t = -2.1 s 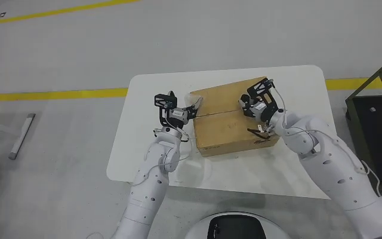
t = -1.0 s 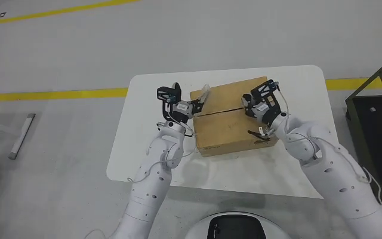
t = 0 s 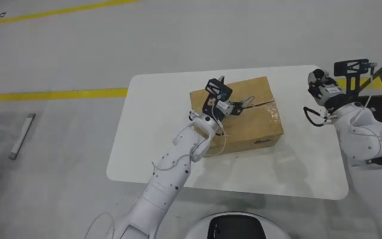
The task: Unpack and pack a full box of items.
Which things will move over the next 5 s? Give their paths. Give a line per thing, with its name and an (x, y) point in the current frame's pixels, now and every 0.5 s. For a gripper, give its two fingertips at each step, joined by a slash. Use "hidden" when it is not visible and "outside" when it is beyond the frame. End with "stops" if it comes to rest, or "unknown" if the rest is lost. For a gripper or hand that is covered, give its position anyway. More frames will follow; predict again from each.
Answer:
clear packing tape strip: (223, 114) (224, 122) (225, 127) (225, 127) (225, 127) (225, 127) (225, 124) (226, 121) (227, 118) stops
robot's left gripper: (222, 78)/(256, 101) (217, 68)/(253, 89) (171, 74)/(209, 86) (153, 91)/(190, 98) (153, 91)/(190, 98) (153, 91)/(190, 98) (152, 91)/(190, 99) (165, 95)/(200, 104) (188, 103)/(190, 103) (197, 105)/(197, 105) (205, 109)/(205, 109)
robot's right gripper: (306, 73)/(311, 73) (296, 76)/(315, 74) (277, 90)/(301, 81) (251, 131)/(268, 102) (231, 132)/(238, 119) (227, 128)/(234, 117) (227, 118)/(227, 118) (232, 102)/(232, 102) (233, 106)/(233, 105) stops

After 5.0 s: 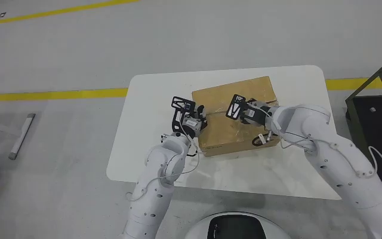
clear packing tape strip: (227, 117) (230, 114) (234, 110) (235, 111) (235, 111) (235, 111) (235, 111) (235, 111) (236, 109) stops
robot's left gripper: (205, 109)/(205, 109) (206, 110)/(206, 110) (207, 110)/(207, 110) (199, 105)/(215, 111) (187, 103)/(221, 113) (187, 102)/(221, 112) (187, 102)/(219, 111) (195, 98)/(217, 104) (206, 101)/(214, 103) (210, 103)/(217, 105) (213, 107)/(220, 110)
robot's right gripper: (234, 108)/(234, 107) (235, 111)/(243, 95) (252, 99)/(269, 75) (280, 69)/(299, 74) (270, 91)/(290, 87) (255, 125)/(275, 110) (258, 119)/(258, 119) (262, 106)/(262, 105) (264, 100)/(264, 100) (262, 101)/(263, 100) (261, 107)/(268, 93)

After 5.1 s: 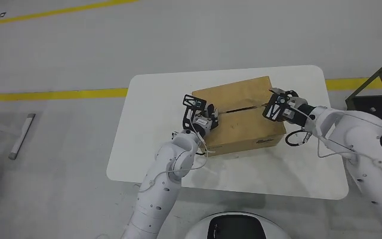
robot's left gripper: (213, 108)/(220, 110) (213, 108)/(221, 111) (197, 100)/(228, 111) (154, 101)/(190, 106) (140, 113)/(176, 116) stops
robot's right gripper: (261, 109)/(273, 88) (269, 100)/(297, 70) (281, 77)/(314, 69) (273, 79)/(273, 79) (227, 103)/(227, 103) (209, 115)/(209, 114) (224, 111)/(225, 111) (235, 104)/(235, 104) (242, 99)/(242, 99) (264, 93)/(264, 93) (231, 94)/(231, 94)

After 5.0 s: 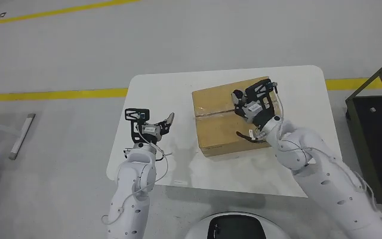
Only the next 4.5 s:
brown cardboard box: (238, 116) (238, 116) (238, 116) (238, 116) (238, 116) (238, 116) (238, 116) (237, 116) (232, 117) (227, 119)
clear packing tape strip: (236, 109) (236, 109) (236, 109) (236, 109) (236, 109) (236, 109) (236, 109) (236, 109) (231, 110) (227, 111)
robot's left gripper: (141, 113)/(176, 115) (141, 113)/(176, 115) (141, 113)/(176, 115) (141, 113)/(176, 115) (141, 113)/(176, 115) (141, 113)/(176, 115) (141, 113)/(176, 115) (141, 113)/(176, 115) (139, 111)/(175, 113) (145, 104)/(184, 115)
robot's right gripper: (231, 94)/(231, 94) (224, 102)/(224, 102) (255, 96)/(256, 96) (264, 82)/(264, 82) (210, 110)/(210, 110) (230, 108)/(230, 107) (257, 102)/(258, 102) (298, 87)/(298, 87) (268, 116)/(268, 115) (332, 93)/(333, 93)

